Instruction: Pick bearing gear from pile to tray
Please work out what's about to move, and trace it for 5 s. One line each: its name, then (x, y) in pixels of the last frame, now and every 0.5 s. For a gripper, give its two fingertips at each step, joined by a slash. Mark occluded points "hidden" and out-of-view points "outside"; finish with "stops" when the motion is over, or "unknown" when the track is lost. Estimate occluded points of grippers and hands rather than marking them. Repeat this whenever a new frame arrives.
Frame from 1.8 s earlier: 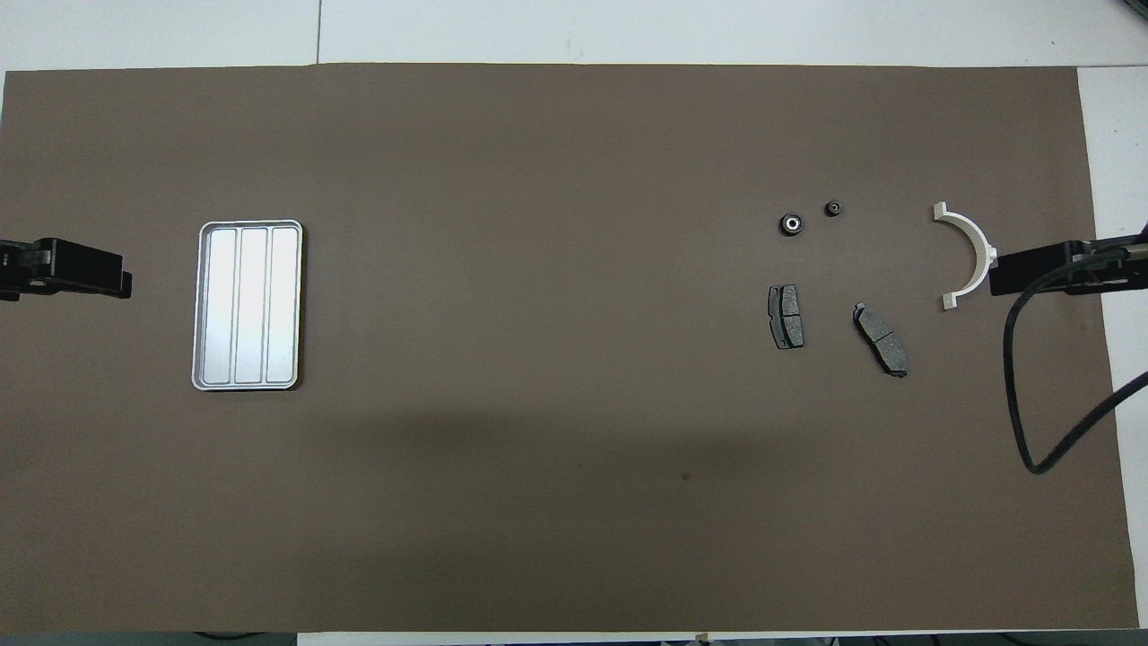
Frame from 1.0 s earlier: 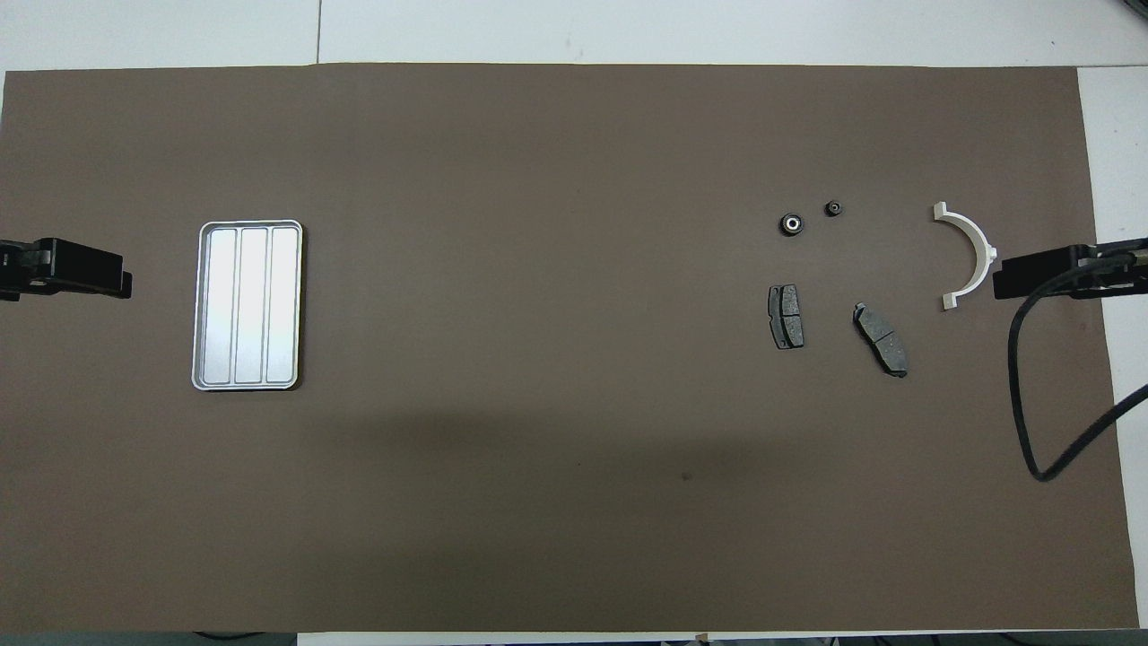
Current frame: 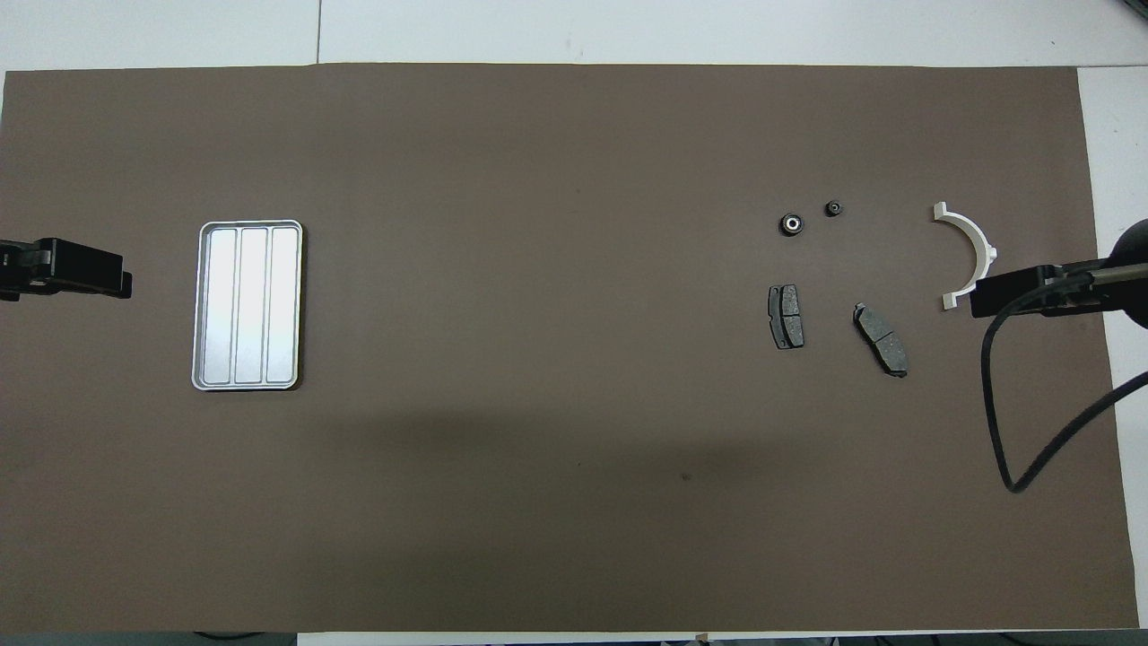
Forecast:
robot's right gripper: (1085, 298)/(977, 305) (1079, 302)/(972, 309) (1024, 278)/(928, 279) (903, 240)/(828, 229) (862, 234)/(796, 218) (839, 232)/(779, 213) (822, 231)/(764, 212) (824, 237)/(766, 218) (823, 243)/(771, 226) (821, 235)/(779, 222) (807, 228)/(783, 221)

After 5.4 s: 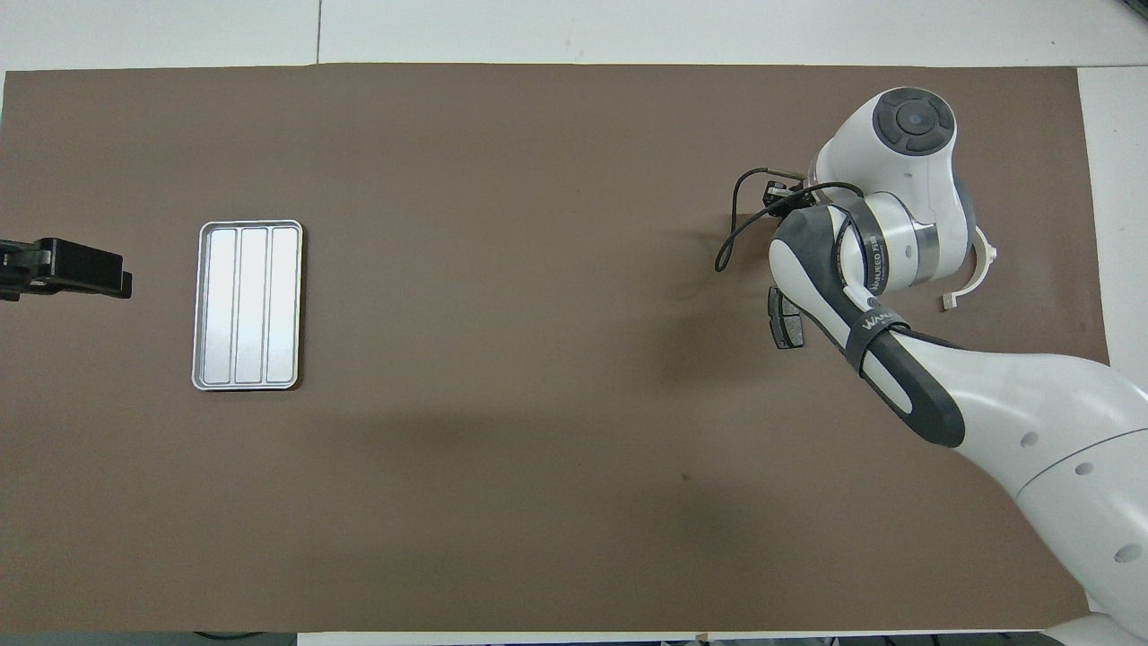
robot's left gripper: (119, 287)/(14, 291) (119, 287)/(14, 291) (119, 287)/(14, 291) (119, 287)/(14, 291) (119, 287)/(14, 291) (119, 287)/(14, 291) (127, 286)/(23, 289) (149, 288)/(49, 290) (357, 287)/(272, 289) (459, 293)/(387, 298) (518, 308)/(453, 316)
robot's right gripper: (808, 227)/(786, 221) (855, 215)/(826, 210) (733, 258)/(702, 246) (576, 326)/(553, 307) (532, 360)/(513, 343) (523, 360)/(506, 344) (526, 362)/(510, 346) (554, 351)/(516, 313) (684, 257)/(627, 215) (842, 205)/(774, 187) (890, 221)/(825, 204)

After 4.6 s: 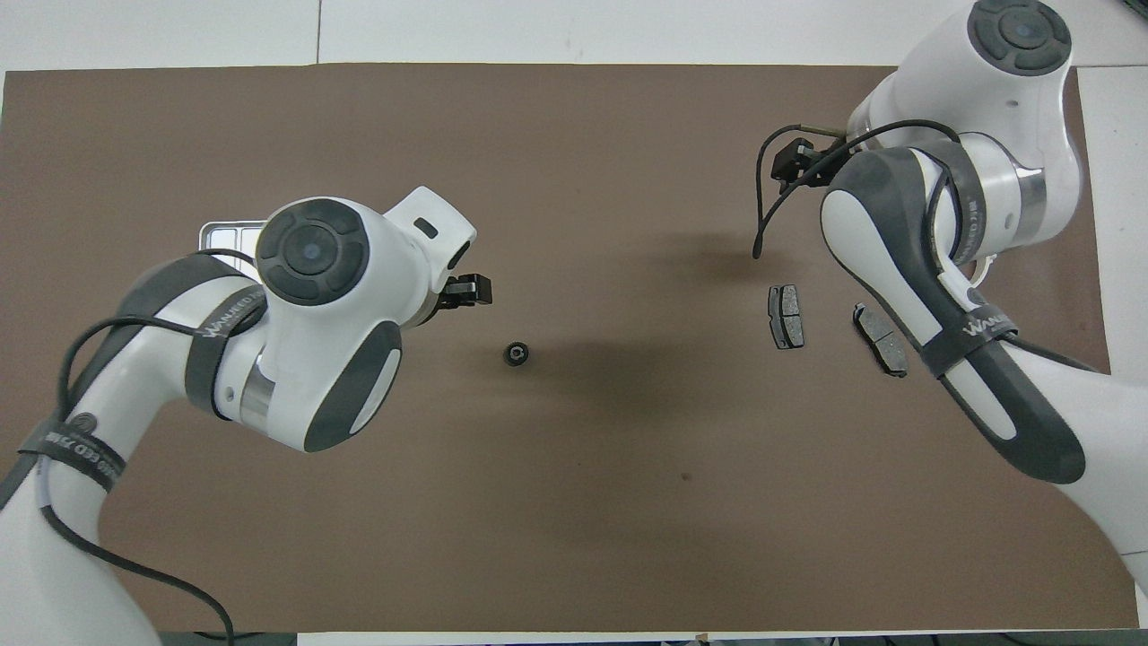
larger black bearing gear: (517, 353) (517, 353) (517, 353) (517, 353) hidden hidden hidden hidden hidden hidden (249, 291)
robot's left gripper: (467, 294)/(395, 300) (520, 309)/(455, 317) (527, 320)/(463, 330) (551, 339)/(489, 348) (554, 356)/(493, 364) (557, 347)/(497, 355) (555, 344)/(494, 351) (551, 347)/(492, 353) (531, 346)/(507, 349) (444, 300)/(419, 303) (221, 295)/(194, 293)
robot's right gripper: (855, 206)/(787, 188) (890, 224)/(826, 207) (891, 232)/(828, 218) (878, 225)/(817, 211) (862, 217)/(808, 204) (854, 210)/(817, 201) (844, 205)/(829, 202) (850, 213)/(834, 210) (886, 213)/(867, 210) (899, 223)/(878, 219) (792, 248)/(772, 240)

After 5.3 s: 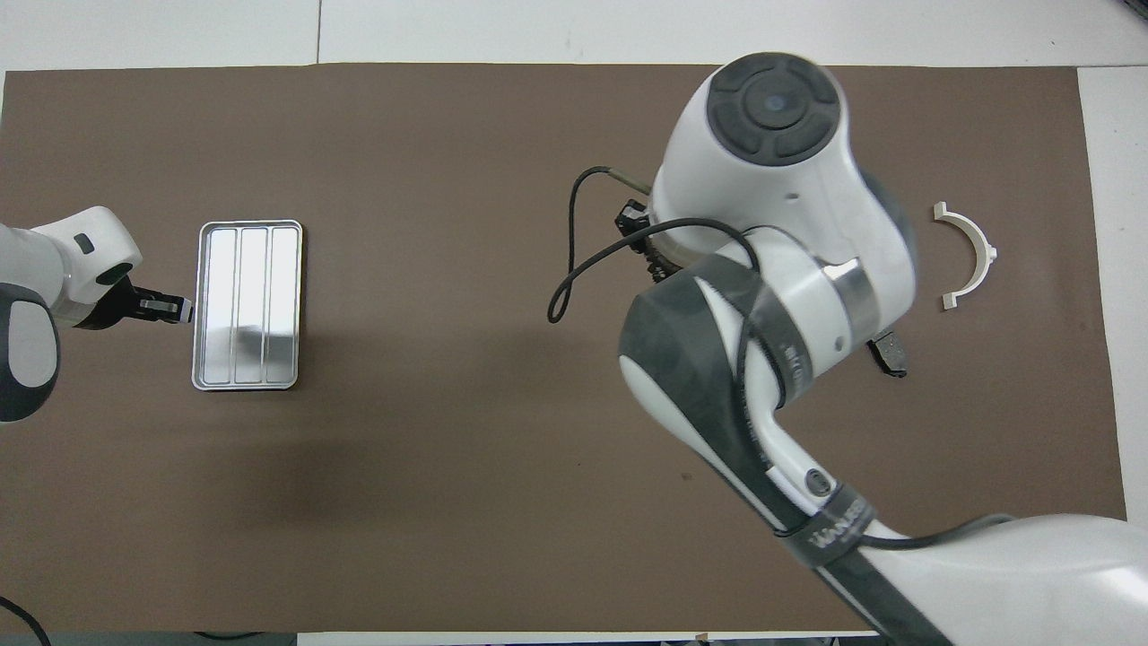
larger black bearing gear: (176, 309) (212, 322) (237, 327) (252, 334) (255, 337) hidden hidden (255, 337) stops
robot's left gripper: (184, 311)/(159, 308) (220, 320)/(195, 316) (253, 324)/(229, 321) (267, 335)/(244, 332) (270, 340)/(236, 335) (281, 315)/(215, 310) (466, 334)/(398, 340) (547, 346)/(482, 354) (554, 334)/(492, 341) (546, 333)/(485, 340) (545, 332)/(489, 339)
robot's right gripper: (680, 276)/(663, 264) (558, 311)/(544, 299) (535, 335)/(523, 324) (540, 339)/(528, 329) (561, 342)/(533, 318) (624, 285)/(573, 241) (753, 231)/(683, 201) (863, 209)/(787, 192) (906, 201)/(826, 190) (1002, 202)/(916, 202) (1097, 267)/(996, 267)

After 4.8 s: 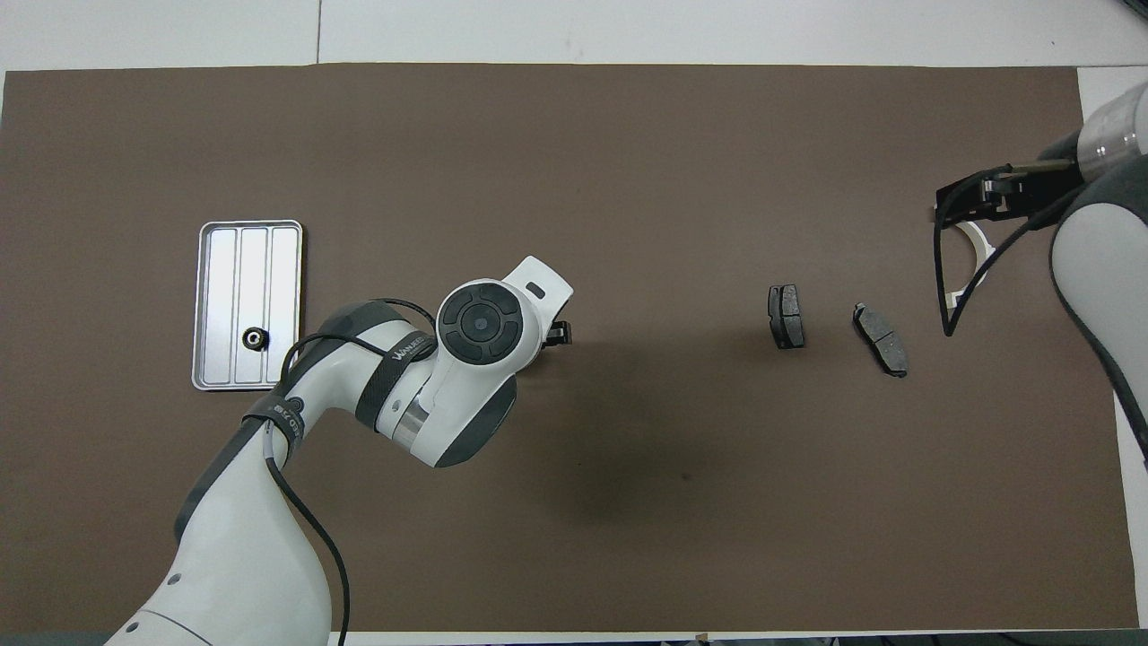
smaller black bearing gear: hidden hidden hidden hidden (297, 259) (232, 274) (243, 282) stops
robot's left gripper: (545, 333)/(487, 340) (543, 332)/(493, 338) (528, 330)/(513, 333) (461, 291)/(445, 294) (242, 271)/(224, 270) (244, 282)/(227, 281) (244, 285)/(228, 284) (249, 282)/(234, 280) (258, 282)/(235, 280) (221, 228)/(152, 229) (45, 179)/outside
robot's right gripper: (1052, 238)/(960, 238) (1138, 295)/(1029, 296) outside/(1038, 330) (1128, 330)/(1020, 331) (1119, 326)/(1013, 327) (1095, 308)/(994, 309) (1103, 304)/(1001, 305) (1104, 303)/(1000, 304) (1104, 294)/(1000, 296) stops

